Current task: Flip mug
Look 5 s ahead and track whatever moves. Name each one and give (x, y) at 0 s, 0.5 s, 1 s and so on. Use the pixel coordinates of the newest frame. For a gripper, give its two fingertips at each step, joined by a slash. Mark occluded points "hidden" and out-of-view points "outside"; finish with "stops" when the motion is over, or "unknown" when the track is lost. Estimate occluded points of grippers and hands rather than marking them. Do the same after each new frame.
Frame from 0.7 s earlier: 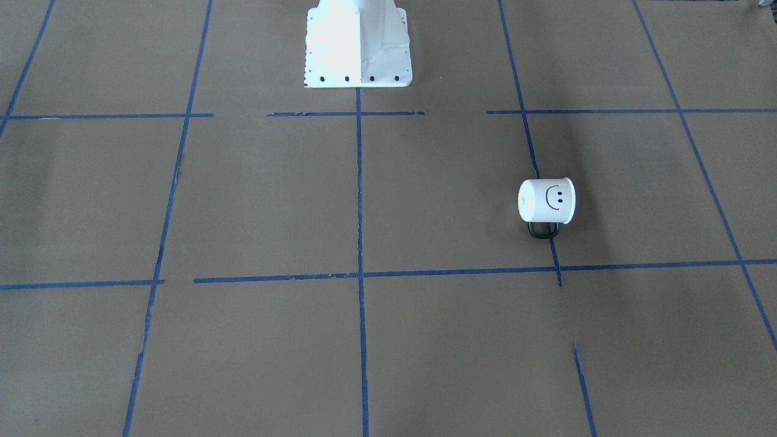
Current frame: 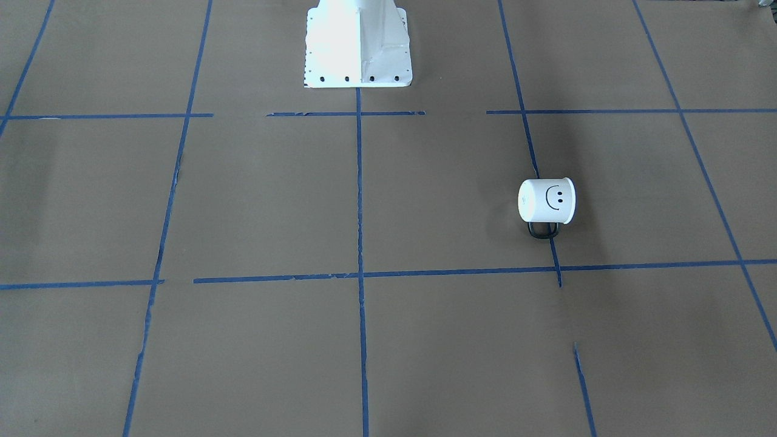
white smiley mug with black handle: (546, 203) (546, 203) (546, 203) (546, 203) (546, 203) (546, 203) (530, 206) (512, 210) (466, 214) (426, 213) (399, 205)
robot's left gripper: outside outside/(750, 181) (674, 204)/(641, 197) (622, 192)/(599, 176) (590, 206)/(569, 189) (563, 207)/(544, 190) (531, 193)/(526, 187) (511, 198)/(510, 197) (468, 211)/(466, 210) (400, 206)/(398, 206) (358, 200)/(356, 200)

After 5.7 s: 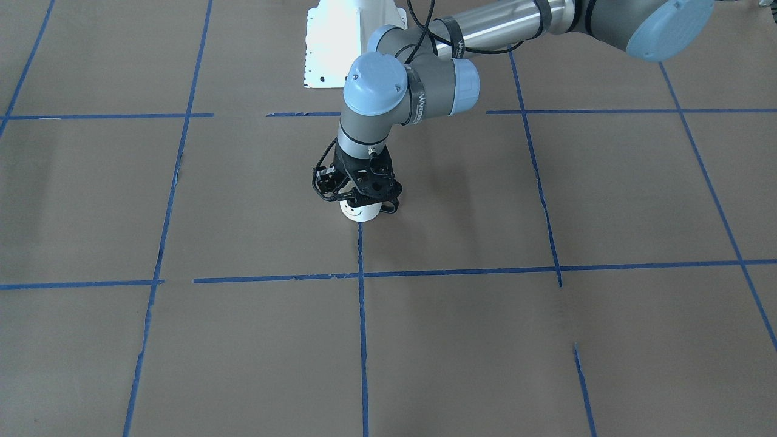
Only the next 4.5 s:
robot's left gripper: (358, 193)/(337, 197) (402, 190)/(356, 193) (581, 219)/(530, 212) outside/(736, 196) outside outside stops

